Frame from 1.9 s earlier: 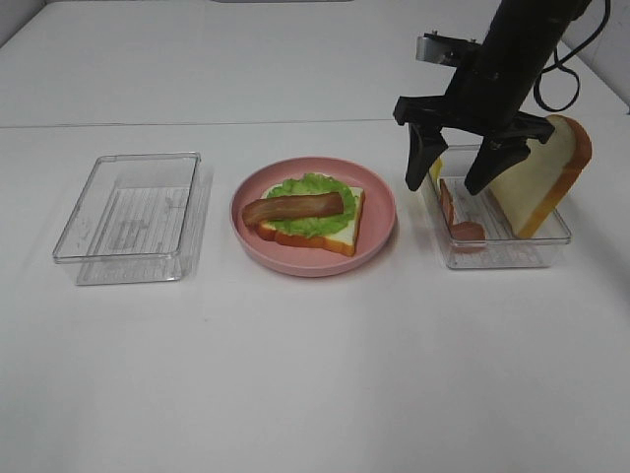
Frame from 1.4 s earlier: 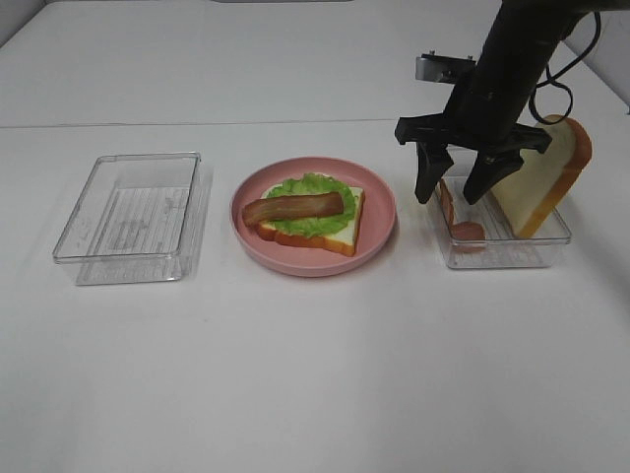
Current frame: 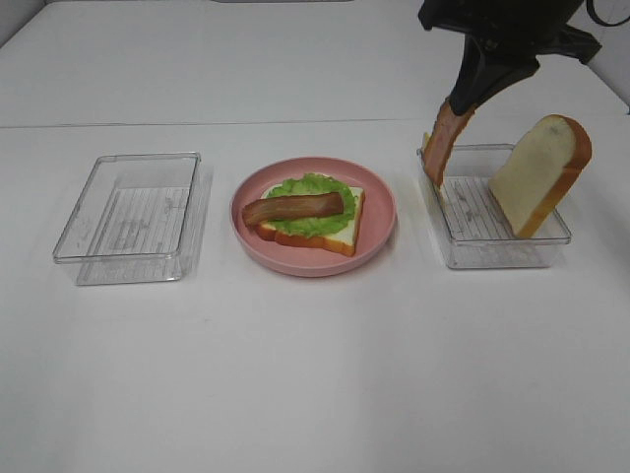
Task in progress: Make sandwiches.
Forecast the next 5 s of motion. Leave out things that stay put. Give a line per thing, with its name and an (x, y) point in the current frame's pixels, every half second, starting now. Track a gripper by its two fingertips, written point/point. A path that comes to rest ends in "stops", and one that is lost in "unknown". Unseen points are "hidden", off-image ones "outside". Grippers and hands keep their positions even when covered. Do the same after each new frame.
bacon strip: (444, 137) (330, 83) (302, 110) (280, 142) (265, 172) (298, 182) (312, 200) (318, 204) stops
black robot gripper: (454, 112)/(460, 114) (337, 50)/(342, 59) (307, 77)/(311, 86) (283, 111)/(288, 118) (268, 143)/(273, 150) (317, 166)/(322, 170) (314, 175)/(354, 189) (327, 159)/(392, 172) (373, 126)/(443, 124) (392, 128)/(459, 116) (407, 152)/(462, 143)

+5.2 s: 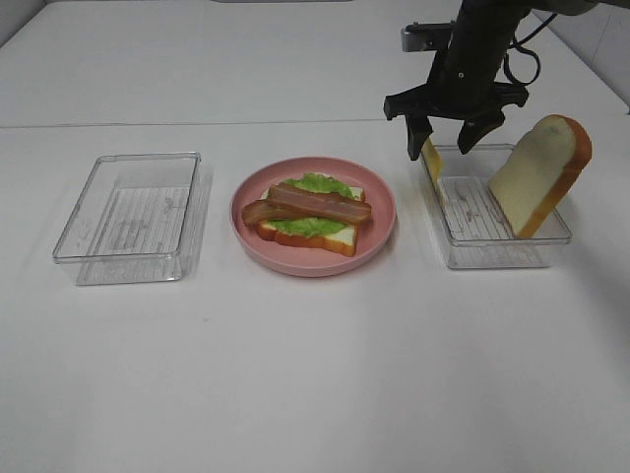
yellow cheese slice: (433, 166) (433, 166) (433, 166) (438, 166) (438, 140) (359, 103) (282, 169) (285, 186) (300, 196) (303, 201) (303, 203)
black robot gripper: (413, 161)/(464, 154) (419, 159)/(454, 154) (419, 166)/(452, 161) (432, 164)/(439, 162) (431, 130)/(436, 128) (352, 81)/(357, 86) (274, 149)/(280, 153) (284, 168)/(289, 172) (298, 175)/(326, 177) (308, 154)/(364, 153) (381, 84)/(452, 83)

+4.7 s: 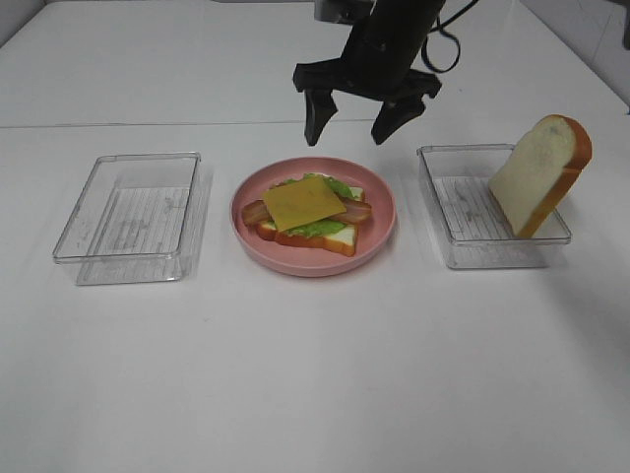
white bread slice: (540, 175) (540, 175) (540, 175) (540, 175) (541, 176) (537, 158) (483, 97) (344, 97) (290, 145) (284, 173) (293, 190)
black robot gripper: (311, 146)/(377, 144) (415, 58)/(489, 59) (521, 44)/(595, 50) (541, 115)/(611, 123) (545, 151)/(597, 147) (544, 145)/(578, 135) (494, 82)/(530, 76) (359, 81)/(392, 84) (303, 129)/(333, 135) (298, 156)/(326, 164) (301, 169)/(337, 184)

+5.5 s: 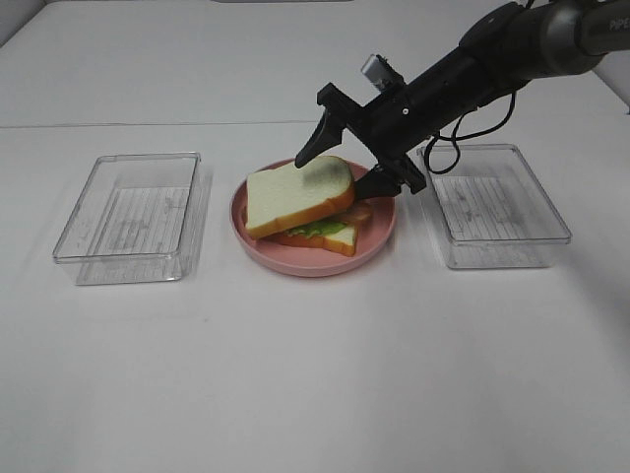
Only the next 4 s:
black robot gripper: (297, 167)/(350, 196) (350, 162)/(415, 180) (433, 119)/(510, 114) outside outside outside outside outside outside

